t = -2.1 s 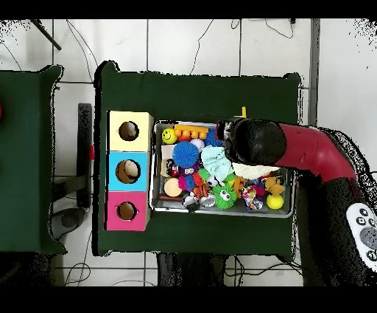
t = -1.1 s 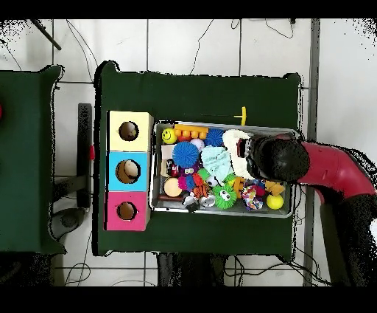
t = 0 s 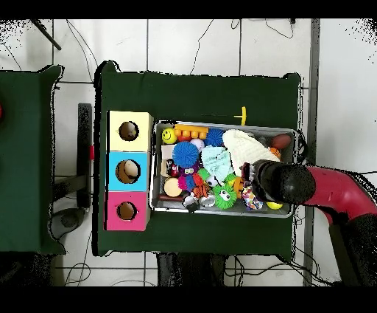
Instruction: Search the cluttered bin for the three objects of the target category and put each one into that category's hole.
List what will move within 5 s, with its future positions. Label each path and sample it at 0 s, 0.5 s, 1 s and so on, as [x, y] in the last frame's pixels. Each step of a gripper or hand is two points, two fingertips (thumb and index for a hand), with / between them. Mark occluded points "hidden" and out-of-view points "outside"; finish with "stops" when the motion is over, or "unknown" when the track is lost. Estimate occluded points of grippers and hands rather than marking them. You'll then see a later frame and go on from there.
gripper: [245, 167]/[257, 167] [244, 172]/[255, 172] [243, 175]/[255, 174] [238, 178]/[249, 177] [234, 180]/[245, 179] [240, 178]/[251, 177] [241, 179]/[252, 179] [243, 183]/[254, 182] [251, 186]/[262, 186] [253, 188]/[264, 188] [248, 193]/[258, 193]

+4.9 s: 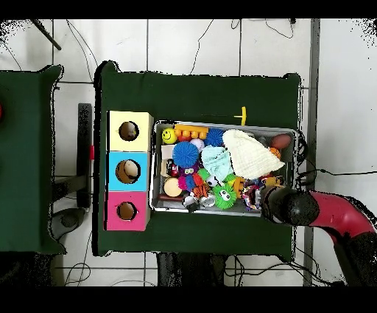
multicolored polka-dot cloth: [252, 198] [251, 197] [249, 196] [248, 195] [247, 194] [243, 188] [234, 175] [203, 152] [163, 133] [139, 132] [133, 134]
gripper: [249, 191]/[260, 191] [243, 199]/[253, 198] [237, 203]/[248, 202] [234, 205]/[244, 203] [238, 200]/[238, 200] [237, 191]/[237, 191] [226, 179]/[226, 179] [199, 167]/[199, 167] [162, 158]/[162, 158] [135, 158]/[135, 158] [129, 160]/[129, 160]

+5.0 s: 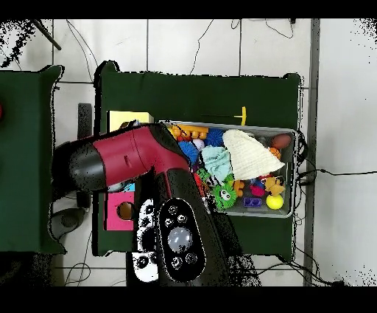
multicolored polka-dot cloth: [133, 135] [136, 134] [134, 134] [132, 133] [131, 131] [132, 128] [132, 126] [133, 124] [132, 123] stops
gripper: [129, 158]/[129, 158] [134, 154]/[134, 154] [131, 156]/[131, 156] [123, 158]/[123, 158] [123, 152]/[123, 152] [121, 149]/[121, 149] [115, 146]/[115, 146] [105, 144]/[118, 143] [104, 142]/[117, 142] [100, 135]/[114, 135] [102, 122]/[118, 123]

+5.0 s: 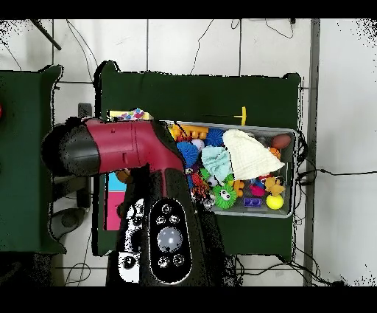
multicolored polka-dot cloth: [130, 122] [130, 122] [130, 122] [129, 122] [128, 122] [128, 122] [127, 123] [127, 123] [127, 125] [129, 131] [128, 132]
human hand: outside outside outside outside outside outside outside outside outside [85, 121]/[89, 127] [87, 146]/[92, 152]
gripper: [103, 121]/[118, 122] [115, 115]/[116, 115] [118, 118]/[118, 118] [126, 123]/[126, 123] [131, 127]/[131, 127] [129, 130]/[129, 130] [121, 133]/[121, 133] [122, 135]/[122, 135] [124, 139]/[124, 139] [117, 142]/[117, 142] [115, 142]/[115, 142]

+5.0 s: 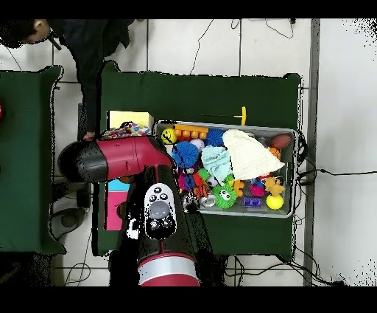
human hand: [87, 146]/[92, 152] outside outside [97, 58]/[99, 65] outside outside outside outside outside outside outside
gripper: [115, 142]/[115, 142] [115, 140]/[115, 140] [118, 134]/[118, 134] [122, 129]/[122, 129] [122, 121]/[122, 121] [128, 117]/[128, 117] [137, 116]/[137, 116] [134, 120]/[134, 120] [124, 123]/[124, 123] [126, 124]/[126, 124] [128, 127]/[128, 127]

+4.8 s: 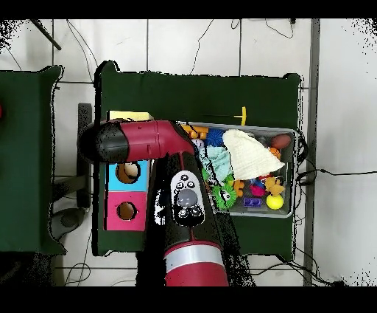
gripper: [127, 126]/[127, 126] [128, 127]/[128, 127] [128, 128]/[128, 128] [130, 131]/[130, 131] [130, 130]/[130, 130] [131, 128]/[131, 128] [131, 128]/[131, 128] [128, 125]/[128, 125] [130, 118]/[130, 118] [137, 115]/[137, 115] [138, 131]/[138, 131]

